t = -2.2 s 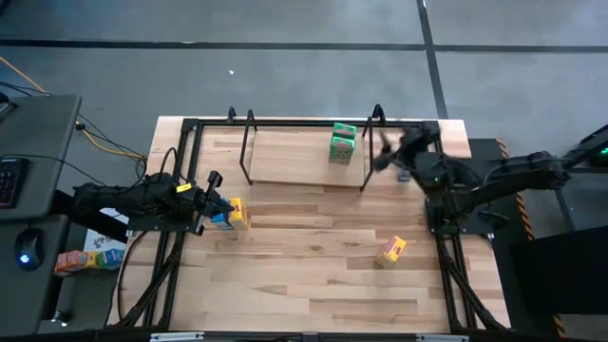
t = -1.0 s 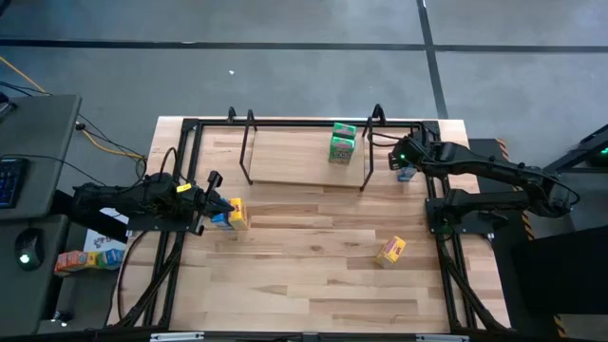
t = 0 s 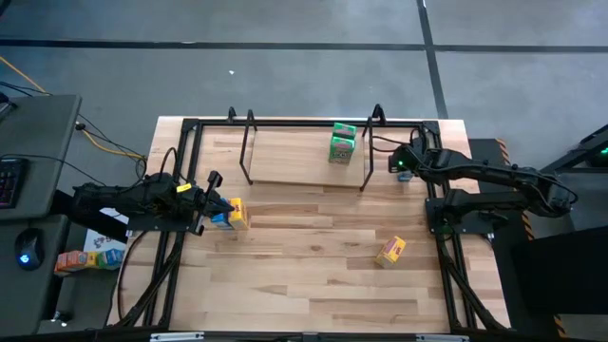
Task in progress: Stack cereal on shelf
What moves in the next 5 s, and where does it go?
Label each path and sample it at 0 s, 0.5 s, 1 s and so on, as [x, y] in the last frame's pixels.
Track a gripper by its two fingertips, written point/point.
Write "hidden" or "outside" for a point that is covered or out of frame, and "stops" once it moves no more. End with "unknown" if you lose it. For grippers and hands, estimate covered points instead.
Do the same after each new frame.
blue cereal box: [407, 167] [405, 162] [399, 139] [336, 152] [305, 155] [303, 150] [305, 144] stops
robot's right gripper: [402, 158]/[417, 157] [407, 157]/[415, 156] [404, 137]/[410, 135] [338, 141]/[341, 136] [297, 156]/[300, 150] [297, 145]/[299, 140] [302, 141]/[303, 136] [301, 140]/[302, 135] [301, 142]/[302, 133] [298, 141]/[300, 129] [301, 146]/[303, 134]

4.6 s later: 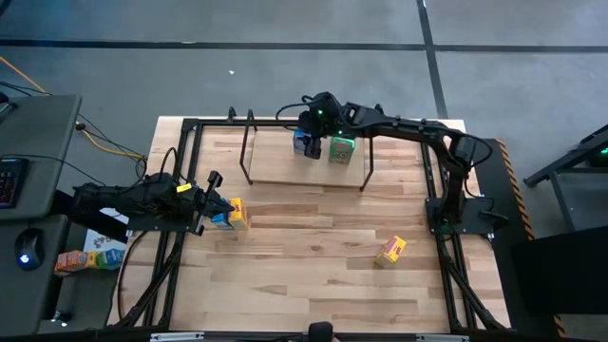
robot's left gripper: [234, 209]/[234, 209] [234, 209]/[234, 209] [234, 209]/[234, 209] [234, 209]/[234, 209] [235, 194]/[233, 203] [226, 177]/[220, 191] [235, 185]/[238, 195] [212, 194]/[223, 203] [212, 203]/[224, 211] stops
robot's right gripper: [297, 138]/[300, 126] [305, 154]/[306, 141] [334, 175]/[336, 161] [347, 190]/[349, 175] stops

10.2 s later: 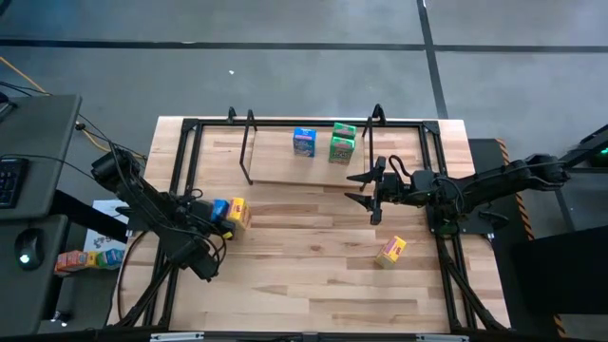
light blue cereal box: [222, 214] [223, 211] [232, 196] [258, 185] [294, 169] [303, 163] stops
yellow cereal box with red lettering: [238, 214] [243, 216] [257, 225] [267, 234] stops
robot's left gripper: [214, 207]/[224, 210] [214, 205]/[220, 208] [224, 187]/[229, 192] [249, 174]/[253, 180] [297, 170]/[297, 177] [304, 155]/[304, 161] [307, 155]/[307, 161] [304, 150]/[305, 158] [308, 142]/[309, 155] [307, 126]/[310, 140] [287, 127]/[292, 142]

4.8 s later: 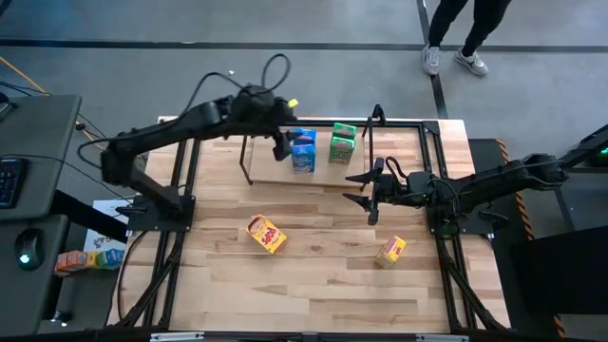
robot's left gripper: [296, 119]/[301, 133] [272, 154]/[274, 169] [252, 163]/[254, 178] stops
robot's right gripper: [342, 193]/[344, 180] [342, 192]/[345, 178] [343, 192]/[345, 178] [343, 192]/[345, 178] [341, 199]/[342, 186] [374, 220]/[380, 209] [398, 249]/[410, 244] [397, 258]/[404, 246] [408, 254]/[408, 240] [400, 250]/[396, 235] [392, 255]/[387, 240]

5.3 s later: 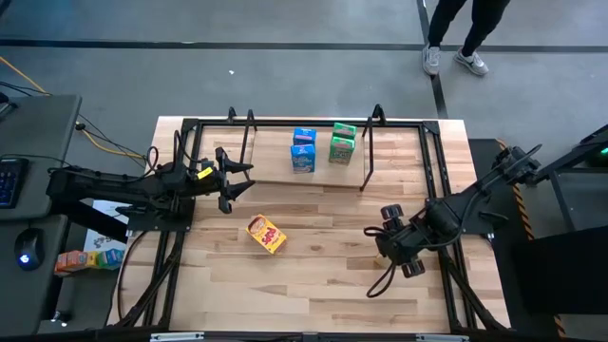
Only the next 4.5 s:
robot's right gripper: [389, 254]/[384, 239] [390, 254]/[383, 240] [389, 252]/[382, 236] [396, 258]/[387, 241] [401, 256]/[391, 239] [402, 257]/[392, 241] [398, 259]/[388, 244] [399, 260]/[390, 244] [395, 257]/[387, 241] [395, 256]/[388, 239]

